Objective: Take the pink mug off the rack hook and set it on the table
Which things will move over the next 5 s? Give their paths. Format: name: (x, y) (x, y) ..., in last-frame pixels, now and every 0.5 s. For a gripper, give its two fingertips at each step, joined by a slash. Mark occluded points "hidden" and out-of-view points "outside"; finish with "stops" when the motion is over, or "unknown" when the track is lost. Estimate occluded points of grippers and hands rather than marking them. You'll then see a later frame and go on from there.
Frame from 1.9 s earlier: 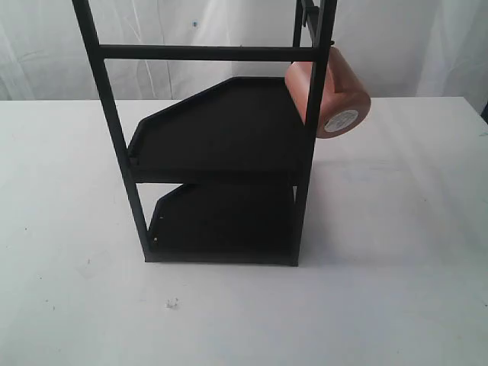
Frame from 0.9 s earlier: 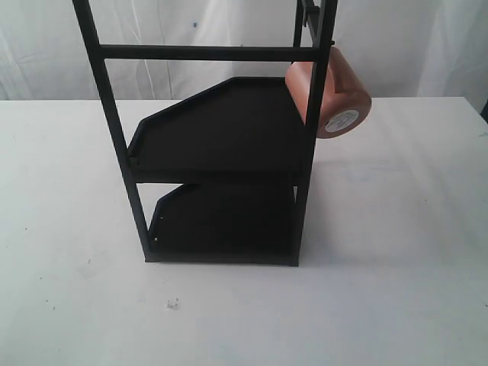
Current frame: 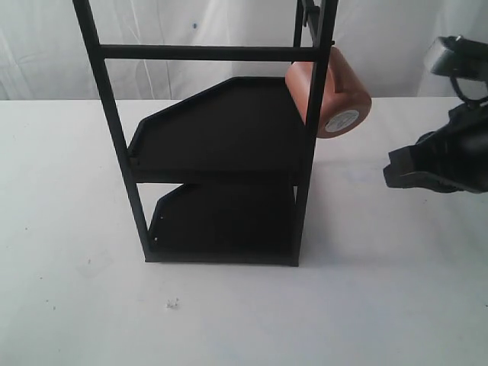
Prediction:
robot's right gripper: (390, 175)/(390, 175) (425, 82)/(425, 82) (417, 61)/(431, 58) (350, 63)/(377, 53) (315, 79)/(340, 64) (315, 83)/(335, 72) (314, 63)/(335, 52) (316, 70)/(336, 60) (321, 71)/(329, 68) (315, 71)/(322, 68) (323, 69)/(331, 64)

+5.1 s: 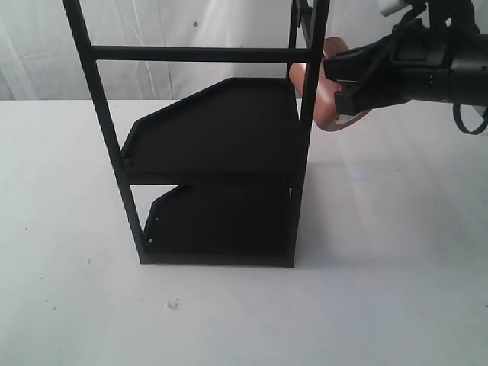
pink mug: (331, 85) (371, 66) (405, 125) (415, 127) (427, 171) (456, 197) (436, 191) (377, 178) (359, 173) (350, 177) (338, 176)
robot's right gripper: (324, 69)/(331, 65) (360, 44)/(369, 41) (395, 107)/(405, 105) (399, 116)/(408, 117) (403, 152)/(414, 146) (472, 185)/(482, 187) (469, 128)/(480, 127) (377, 167)/(386, 164) (360, 173)/(369, 168) (339, 186)/(347, 181) (323, 181)/(330, 176)

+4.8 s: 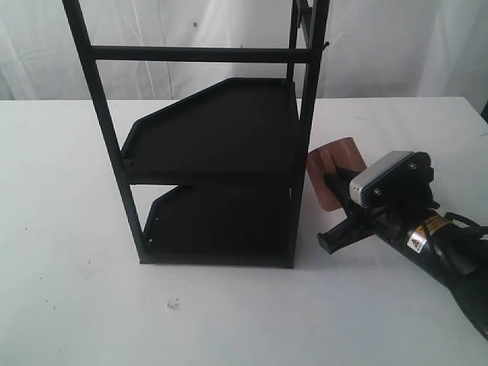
pink mug: (339, 174) (336, 180) (341, 186) (343, 190) (334, 191) stops
robot's right gripper: (328, 178)/(336, 174) (320, 190)/(327, 186) (319, 194)/(326, 189) (315, 197)/(324, 192) (300, 205)/(320, 196) (290, 211)/(309, 208) (295, 214)/(310, 211) (358, 222)/(359, 222) (449, 232)/(450, 231) (474, 268)/(474, 268) outside

